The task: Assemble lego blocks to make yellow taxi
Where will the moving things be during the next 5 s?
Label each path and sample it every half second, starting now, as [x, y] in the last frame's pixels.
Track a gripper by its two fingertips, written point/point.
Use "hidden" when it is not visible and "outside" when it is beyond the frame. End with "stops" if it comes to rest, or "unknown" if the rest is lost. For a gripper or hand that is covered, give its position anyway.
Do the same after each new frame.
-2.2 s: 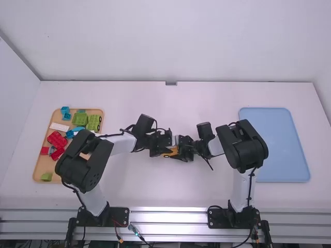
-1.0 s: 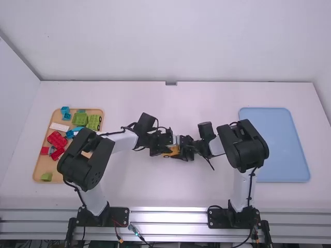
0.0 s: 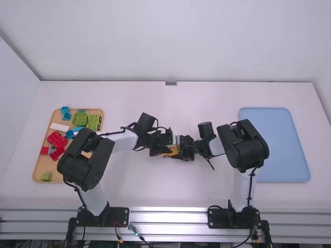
yellow lego taxi: [172, 150] [172, 150] [171, 150] [170, 150] [170, 151] [170, 147] [190, 124] [247, 121] [263, 138] [264, 142] [264, 142]
robot's left gripper: [170, 146]/[171, 152] [170, 146]/[171, 152] [169, 146]/[169, 152] [168, 144]/[169, 152] [165, 141]/[166, 152] [148, 123]/[153, 144] [112, 101]/[131, 107] [104, 107]/[124, 106] [105, 112]/[124, 108] [109, 108]/[129, 107] [114, 77]/[136, 78]
robot's right gripper: [171, 156]/[171, 145] [171, 156]/[171, 145] [170, 156]/[170, 145] [170, 156]/[170, 145] [170, 157]/[170, 145] [170, 155]/[170, 144] [181, 131]/[187, 122] [247, 118]/[260, 117] [257, 135]/[271, 139] [252, 140]/[274, 146] [247, 89]/[274, 88]

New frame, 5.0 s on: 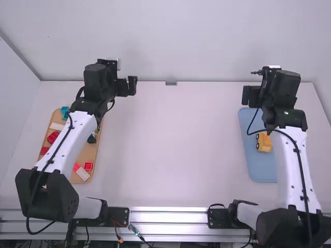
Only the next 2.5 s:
robot's left gripper: [114, 77]/[136, 78] [100, 78]/[119, 79] [99, 98]/[111, 98] [103, 122]/[106, 122] [107, 140]/[107, 140] [108, 145]/[108, 145]
robot's right gripper: [247, 89]/[274, 88] [235, 86]/[257, 86] [245, 92]/[260, 92] [246, 118]/[249, 118] [242, 134]/[242, 134] [238, 141]/[238, 141]

